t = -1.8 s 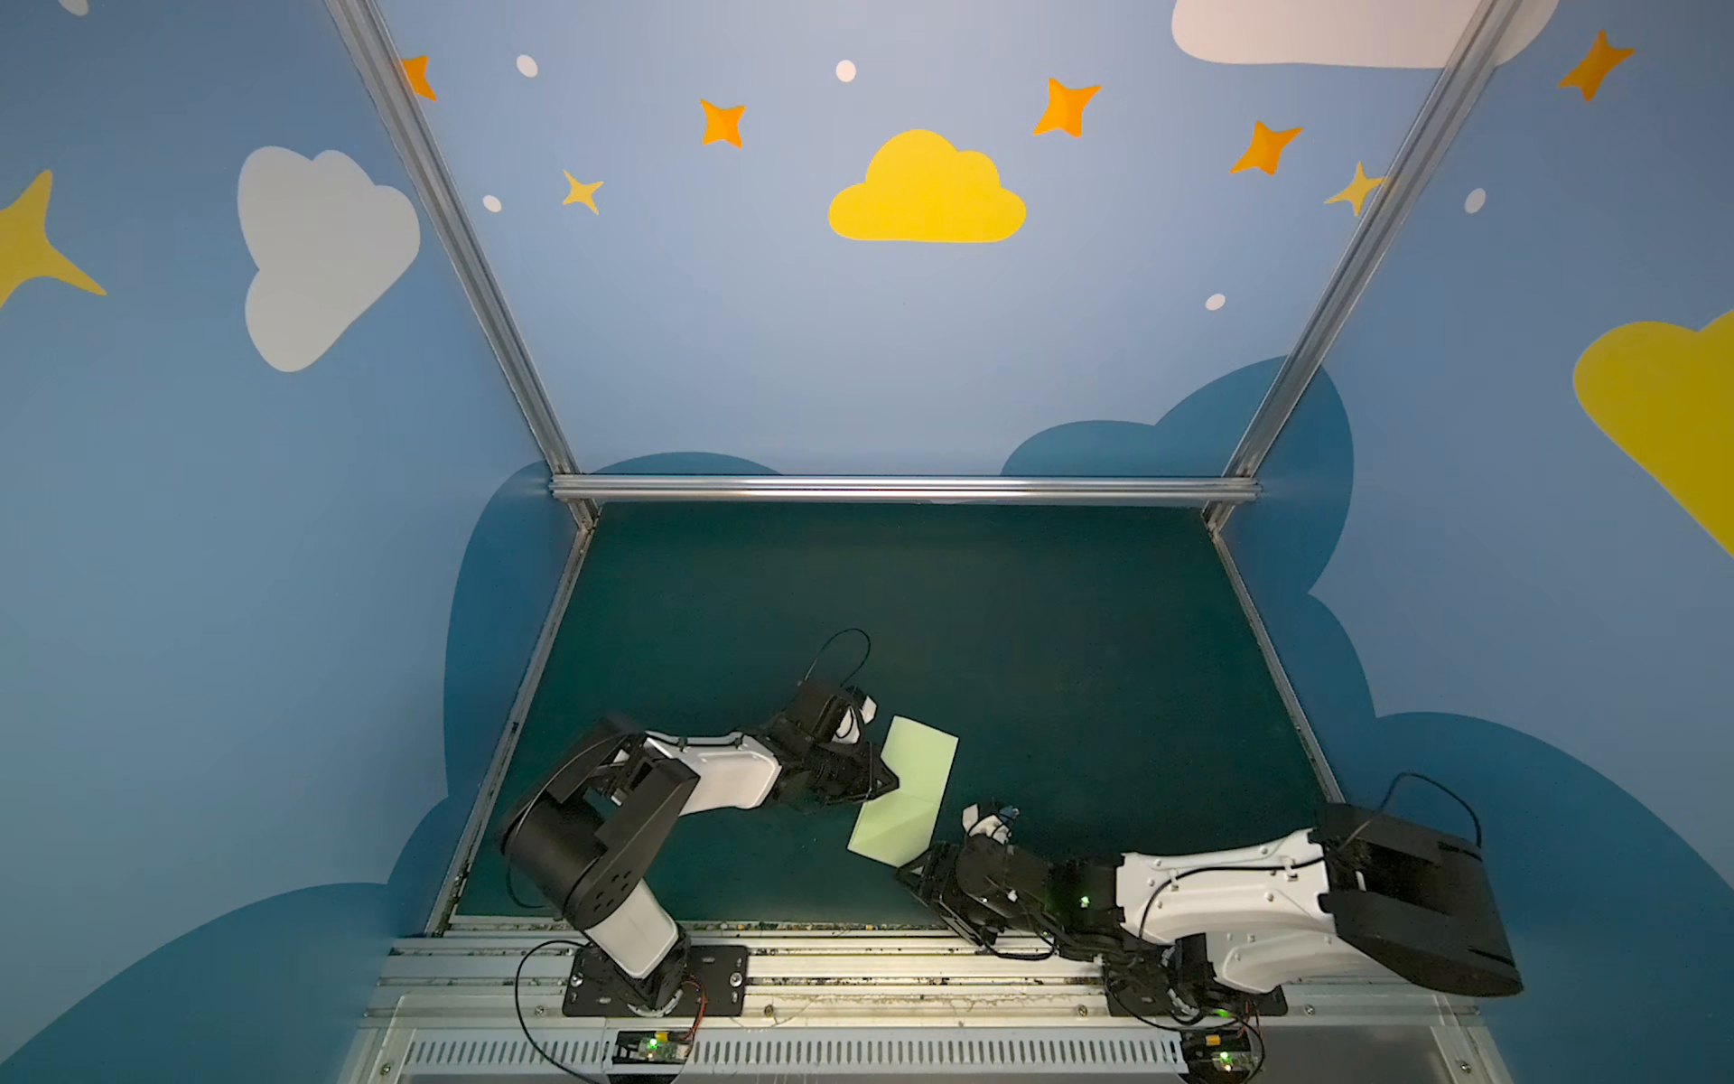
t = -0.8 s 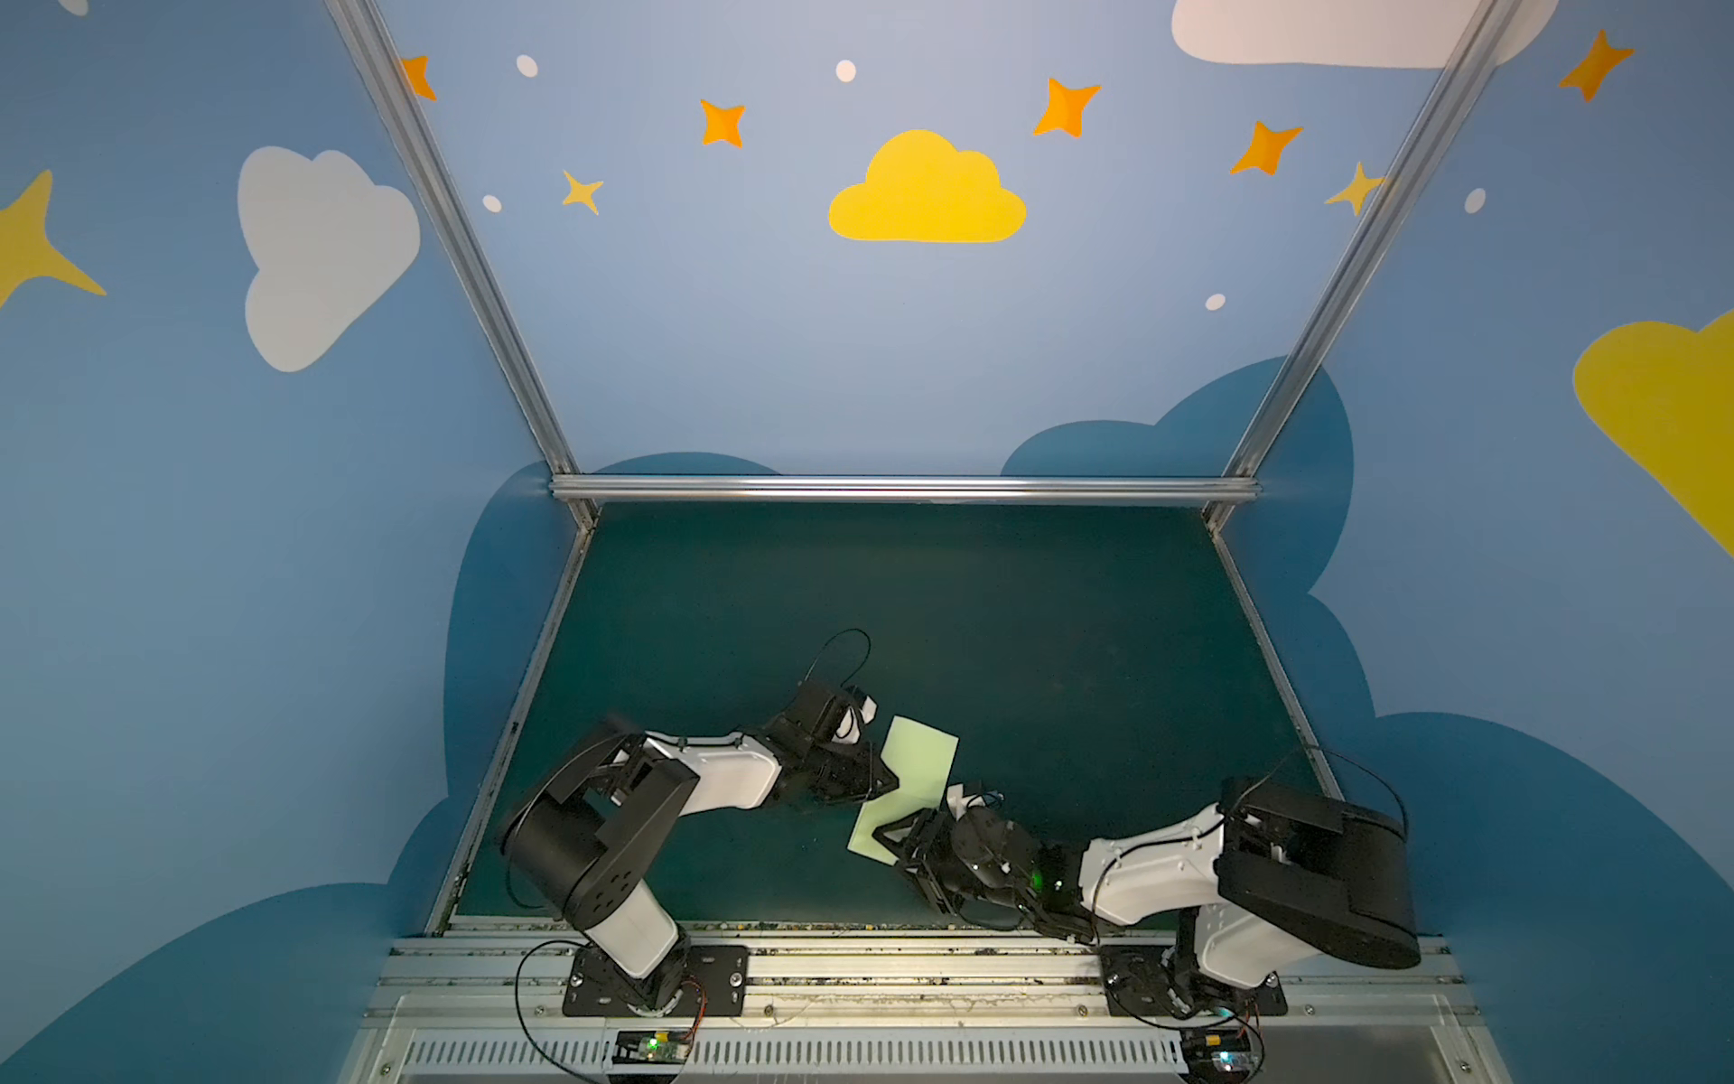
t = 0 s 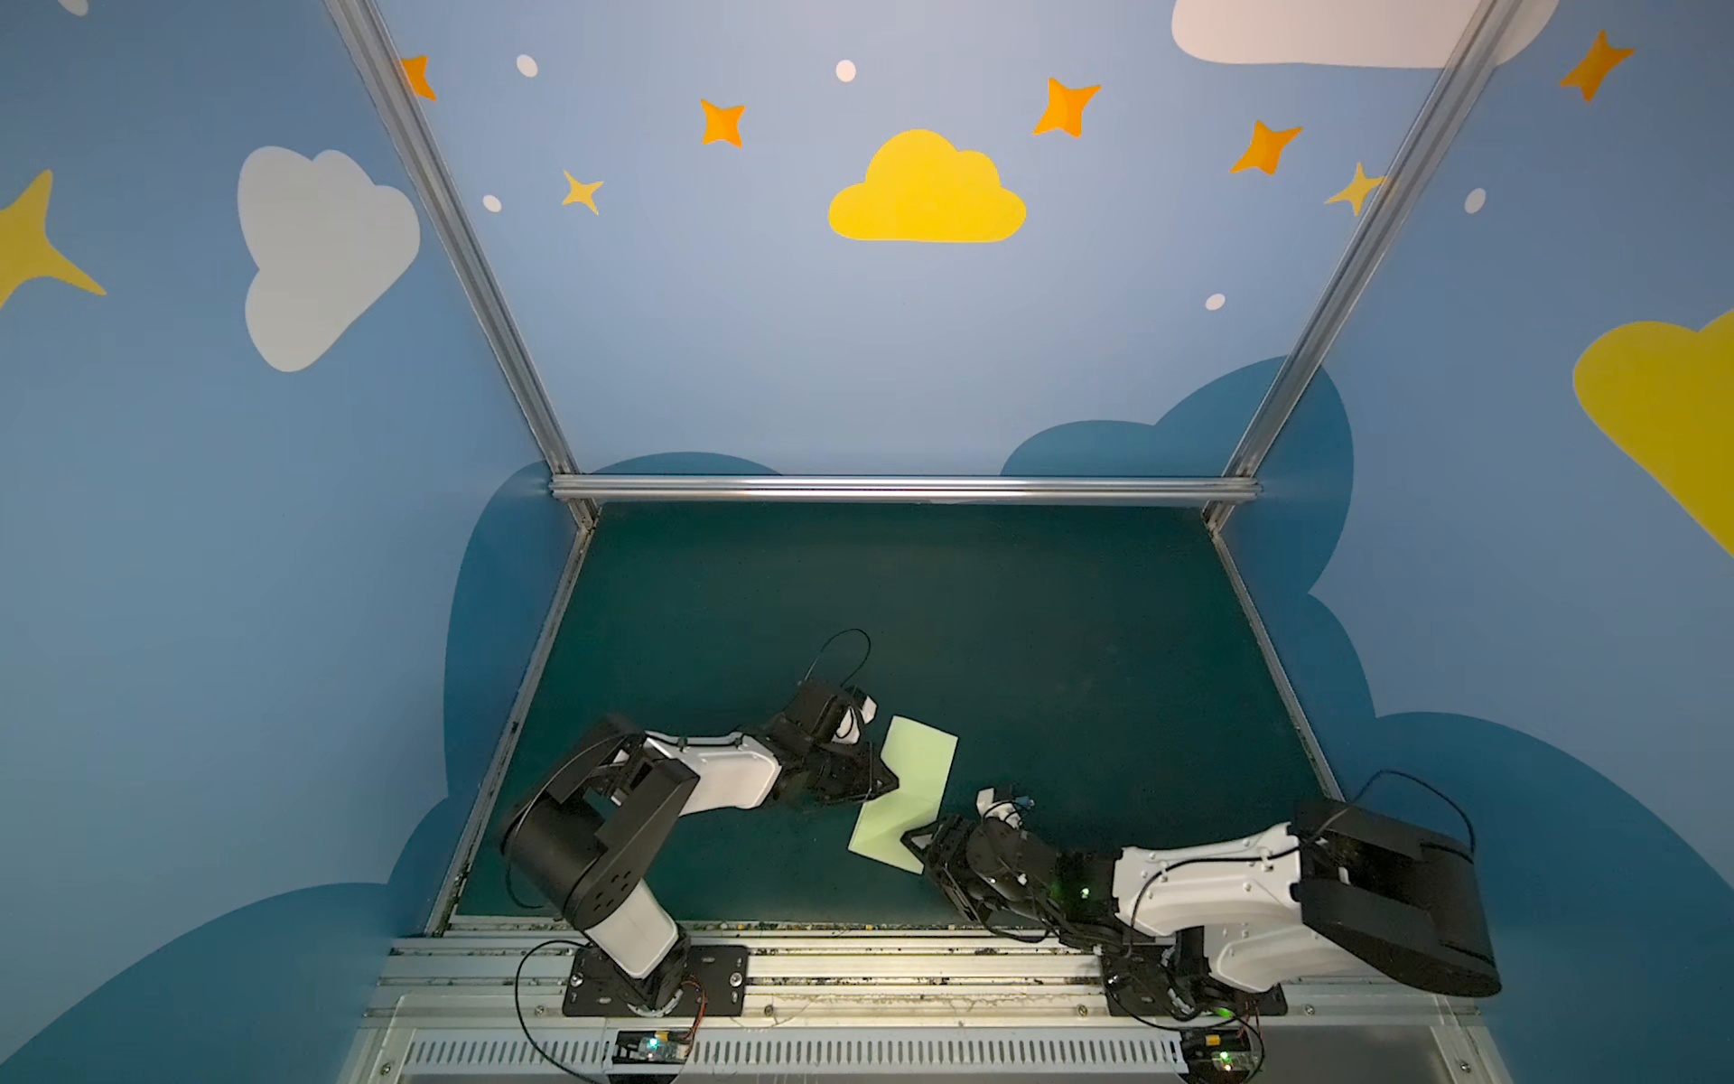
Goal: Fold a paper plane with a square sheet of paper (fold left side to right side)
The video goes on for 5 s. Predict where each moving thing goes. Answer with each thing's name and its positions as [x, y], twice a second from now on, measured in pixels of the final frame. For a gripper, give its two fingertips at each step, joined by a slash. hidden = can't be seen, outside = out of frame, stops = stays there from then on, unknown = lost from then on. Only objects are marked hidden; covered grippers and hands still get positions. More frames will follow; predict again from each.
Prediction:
light green paper sheet: [905, 791] [905, 789] [905, 789] [910, 789] [933, 787] [1018, 756] [1098, 718] [1062, 732] [998, 759] [959, 775] [959, 775]
left gripper: [900, 780]/[897, 786] [900, 780]/[897, 786] [900, 780]/[897, 786] [897, 779]/[894, 786] [891, 757]/[887, 767] [878, 723]/[872, 734] [864, 705]/[859, 716] [843, 688]/[843, 706] [819, 671]/[826, 699] [804, 667]/[817, 698] [820, 682]/[835, 710]
right gripper: [900, 837]/[905, 846] [889, 808]/[900, 827] [913, 783]/[927, 802] [919, 786]/[928, 799] [946, 786]/[951, 794] [1018, 752]/[1026, 759] [1082, 712]/[1092, 718] [1030, 729]/[1042, 734] [948, 759]/[963, 763] [934, 770]/[946, 775] [985, 765]/[991, 772]

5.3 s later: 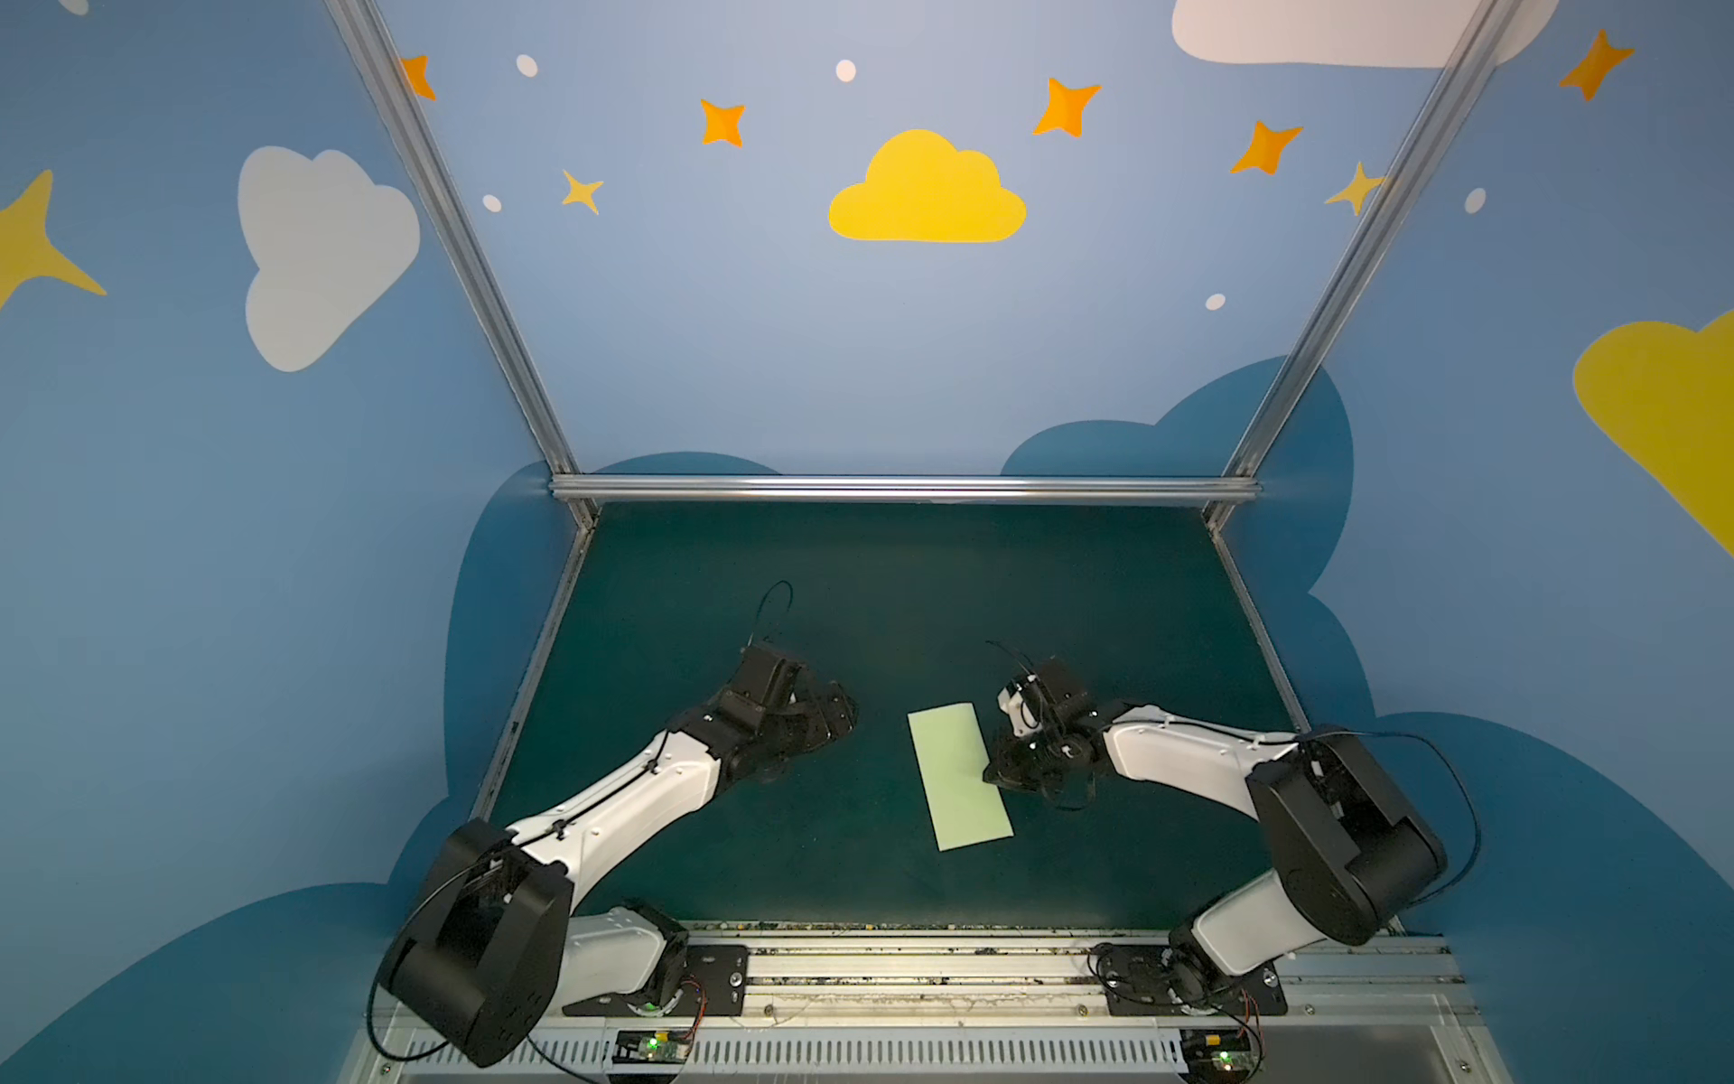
left gripper: [848, 694]/[859, 718] [908, 724]/[916, 745] [946, 715]/[970, 748] [957, 711]/[983, 746] [956, 707]/[984, 740] [951, 696]/[981, 724] [935, 721]/[965, 753] [944, 748]/[955, 761] stops
right gripper: [984, 775]/[989, 780] [981, 775]/[986, 780] [981, 775]/[986, 780] [981, 775]/[986, 780] [981, 775]/[986, 780] [981, 775]/[986, 780] [981, 775]/[986, 780] [992, 781]/[1004, 798] [973, 808]/[991, 836] [936, 844]/[963, 883] [932, 851]/[959, 886]

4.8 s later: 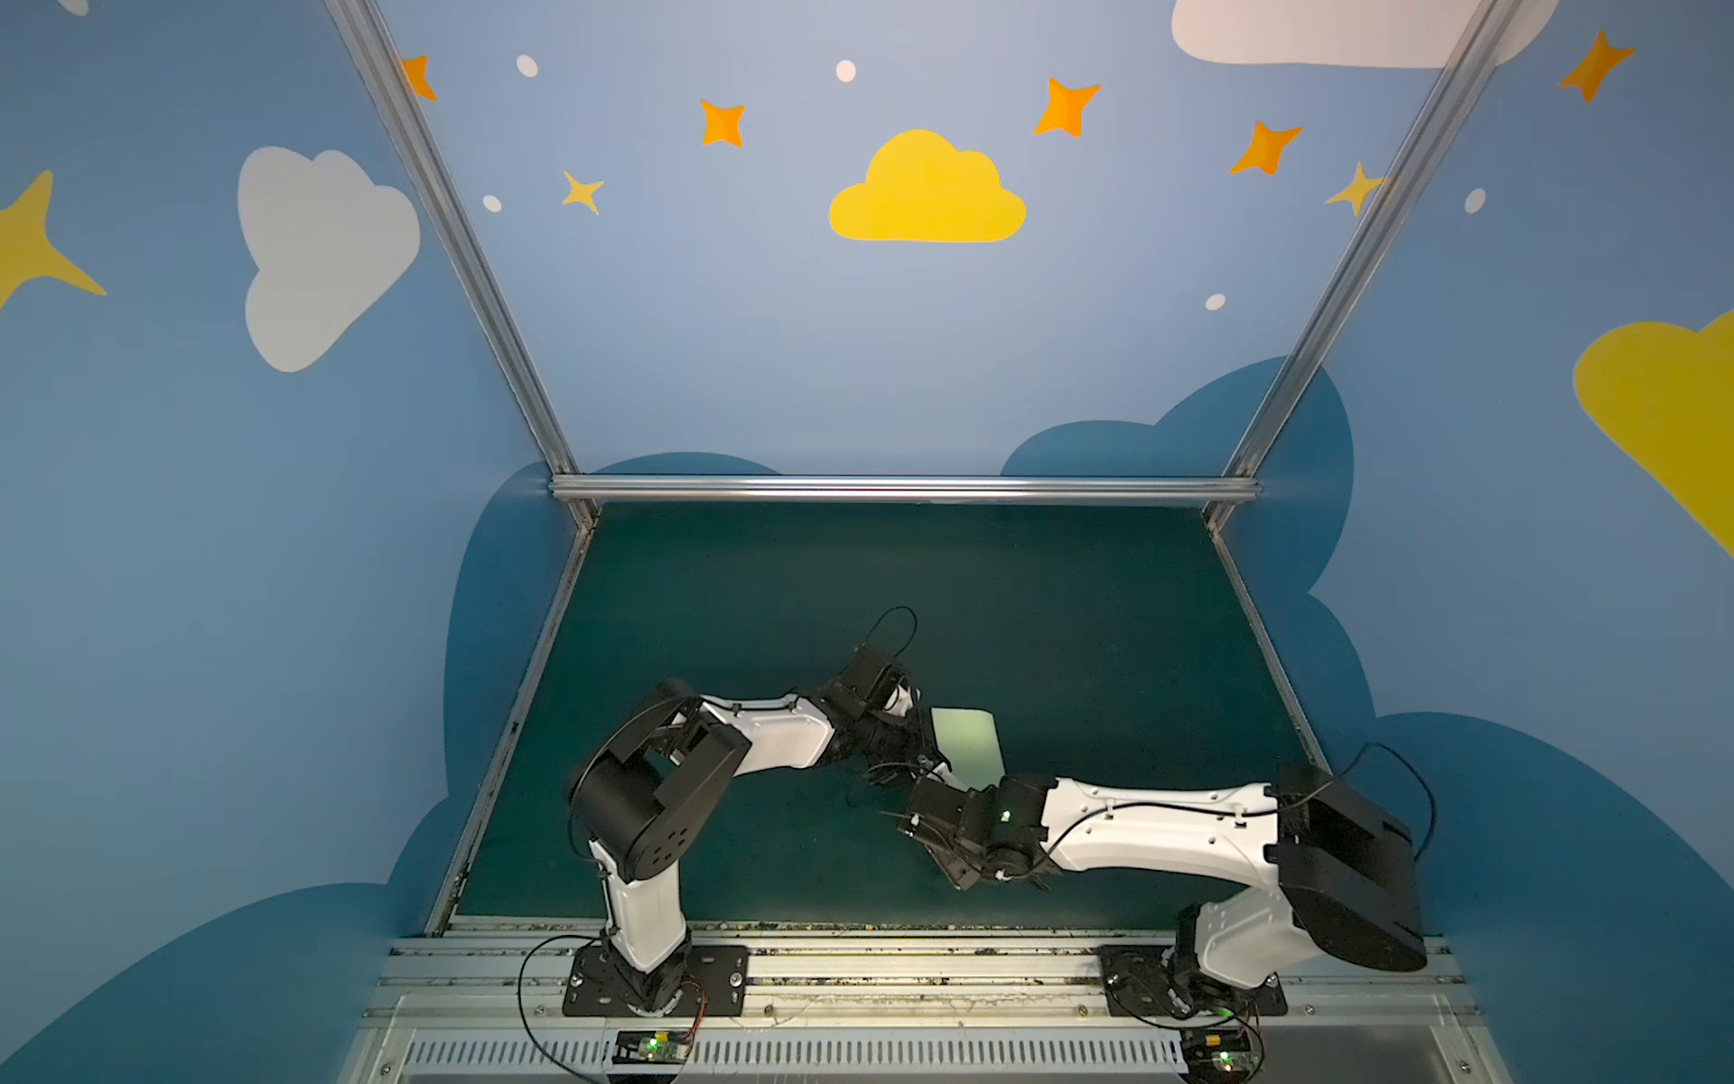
left gripper: [951, 762]/[951, 767] [946, 755]/[946, 762] [947, 734]/[944, 742] [948, 709]/[943, 717] [964, 739]/[955, 746] stops
right gripper: [927, 851]/[956, 889] [940, 851]/[963, 882] [946, 840]/[967, 871] [951, 827]/[970, 860] [960, 816]/[974, 846] [972, 795]/[983, 825] stops

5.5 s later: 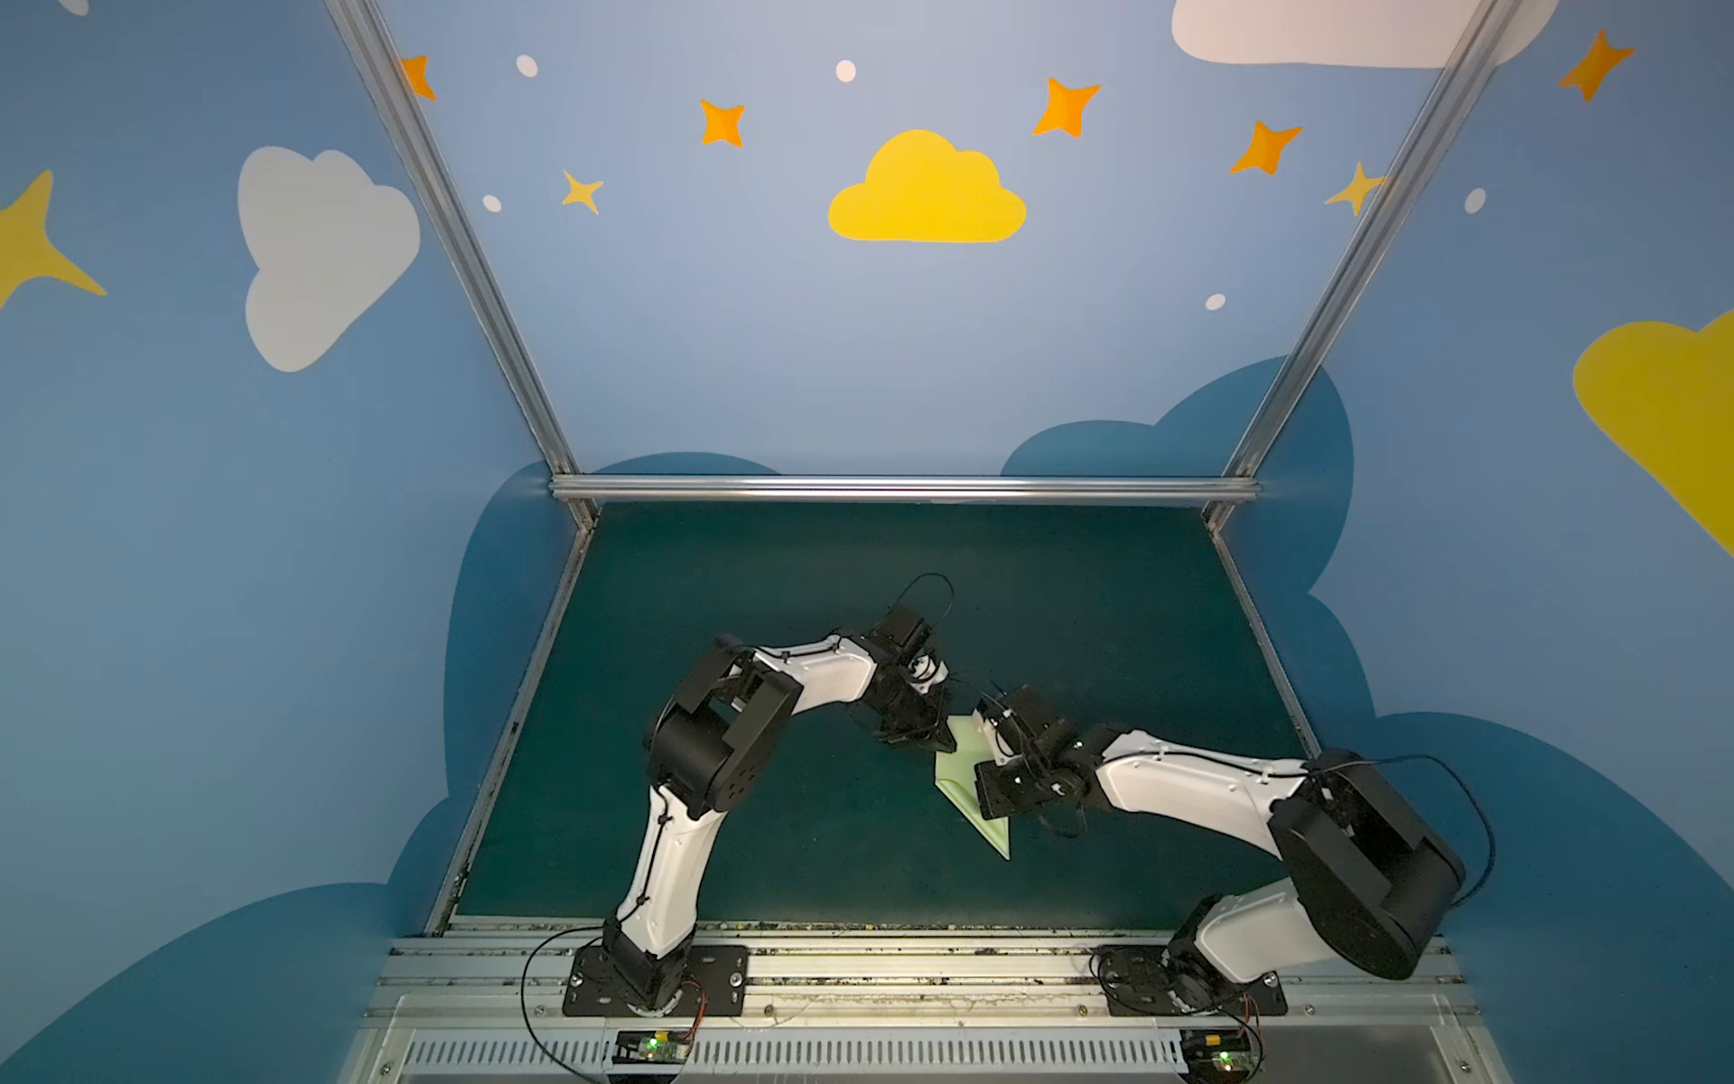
left gripper: [956, 745]/[951, 751] [948, 732]/[943, 740] [951, 791]/[946, 797] [961, 790]/[956, 796] [964, 790]/[958, 795] [962, 792]/[956, 798] [962, 794]/[956, 799] [962, 794]/[956, 799] [962, 794]/[956, 799] [965, 787]/[959, 792] [968, 775]/[962, 780]
right gripper: [975, 789]/[984, 816] [978, 791]/[986, 818] [978, 791]/[986, 818] [978, 791]/[986, 818] [978, 791]/[986, 818] [976, 793]/[987, 818] [973, 799]/[989, 820] [977, 810]/[991, 829] [981, 820]/[993, 838] stops

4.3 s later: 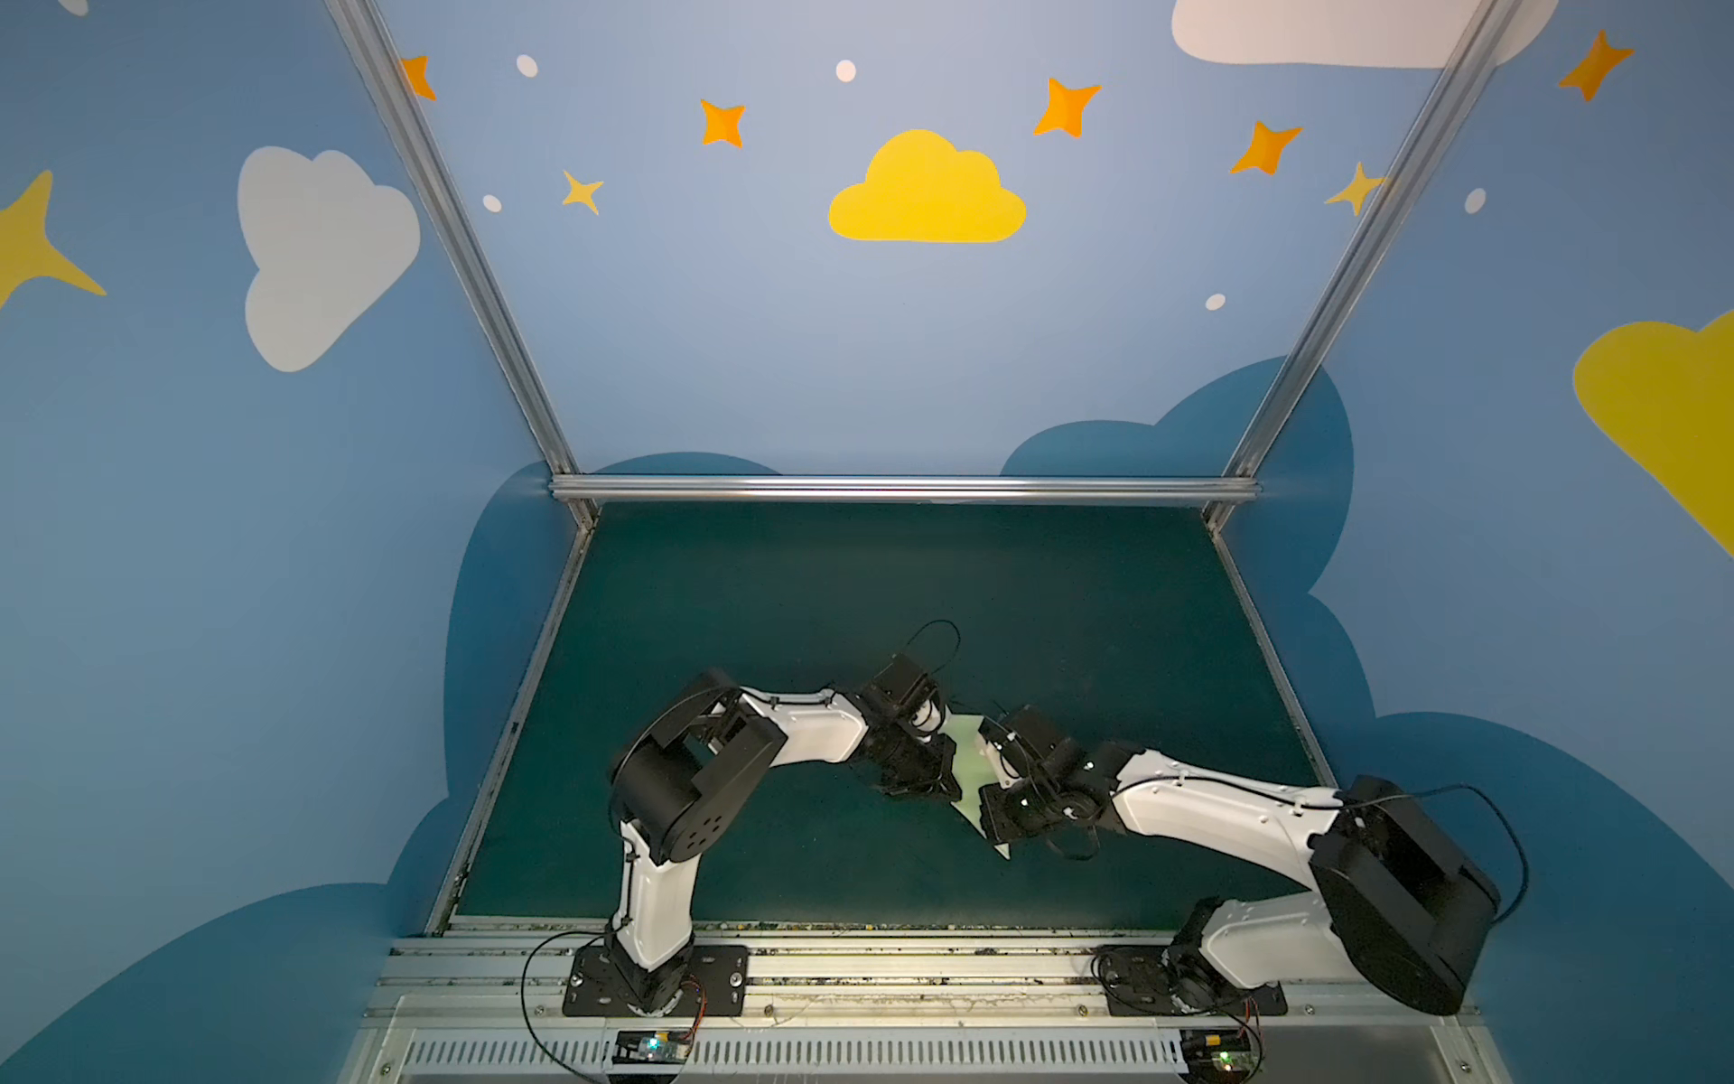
right gripper: [984, 827]/[994, 843] [986, 827]/[994, 843] [986, 827]/[994, 843] [987, 824]/[996, 842] [989, 821]/[997, 840] [975, 819]/[986, 838] [977, 825]/[992, 844] [987, 837]/[1001, 856] [1019, 868]/[1031, 887] [1014, 841]/[1023, 857] [996, 832]/[1004, 846]

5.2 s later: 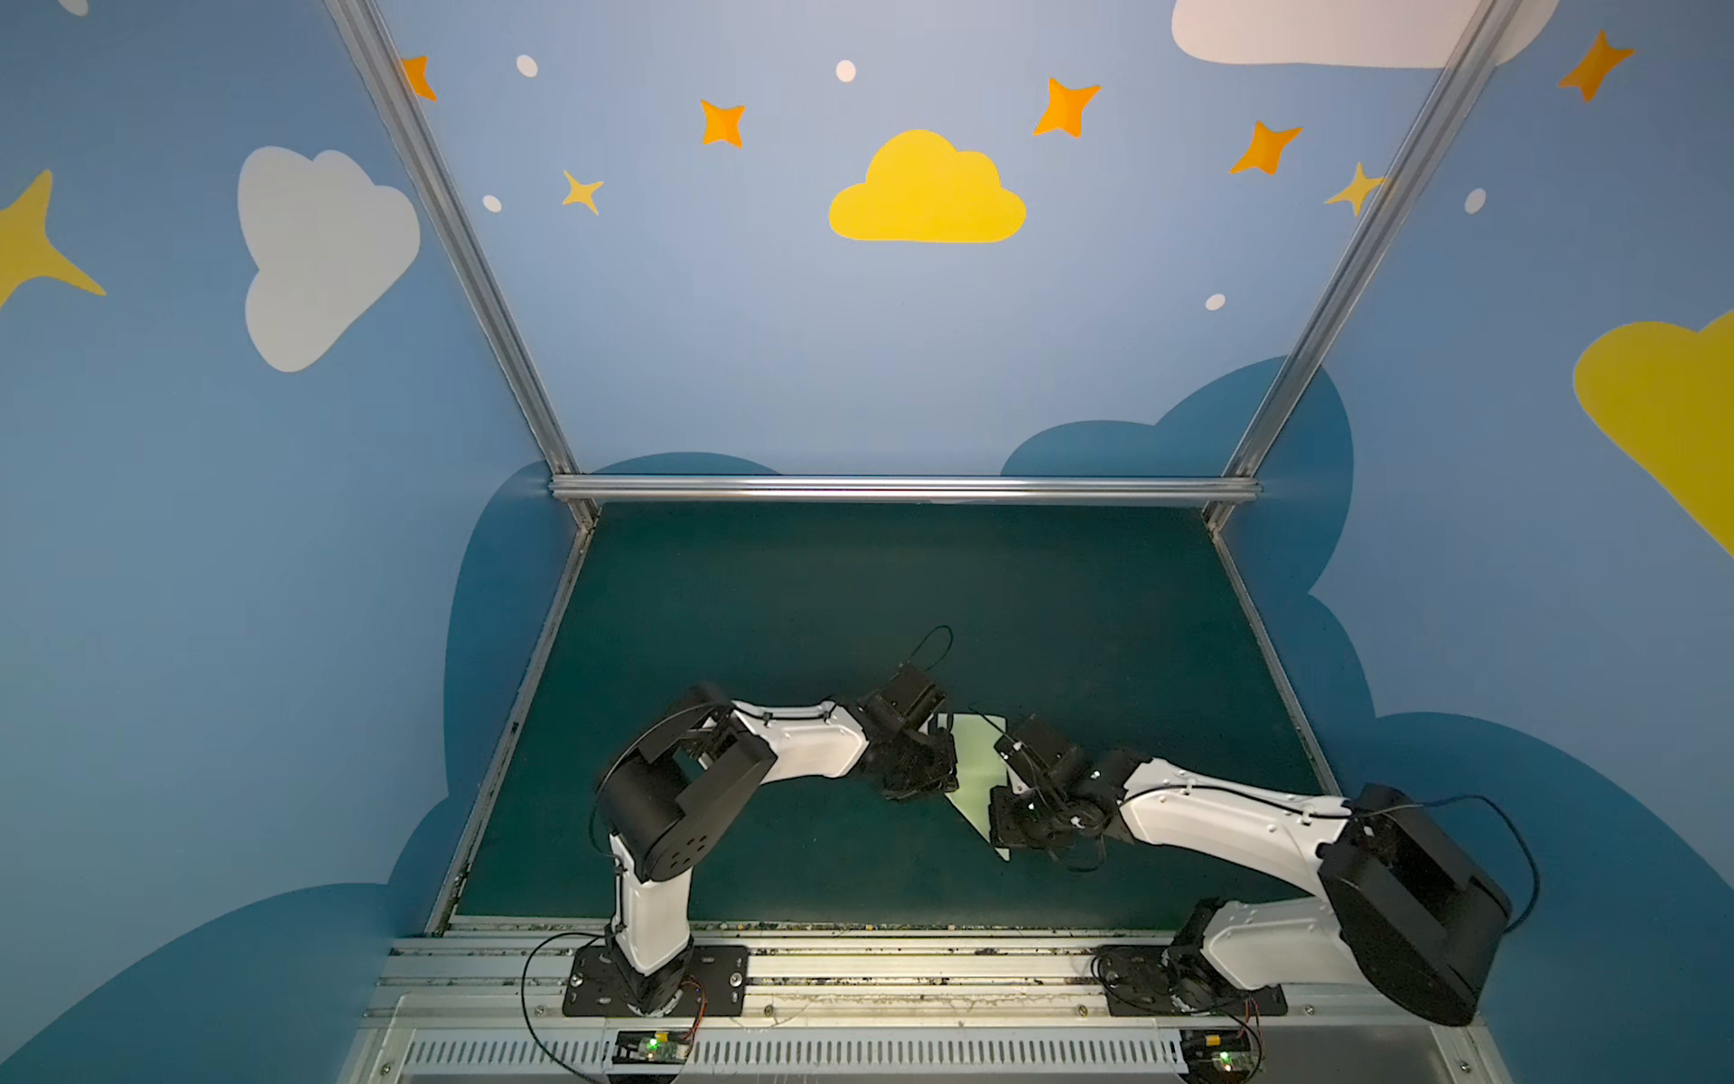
left gripper: [956, 786]/[951, 791] [959, 796]/[951, 801] [975, 820]/[967, 825] [965, 811]/[957, 816] [940, 791]/[932, 797] [916, 777]/[908, 785] [918, 774]/[912, 782] [948, 780]/[943, 788] [958, 782]/[953, 790] stops
right gripper: [989, 832]/[997, 846] [989, 832]/[997, 846] [989, 832]/[997, 846] [989, 832]/[997, 846] [988, 825]/[996, 839] [985, 811]/[995, 826] [985, 790]/[994, 805] stops

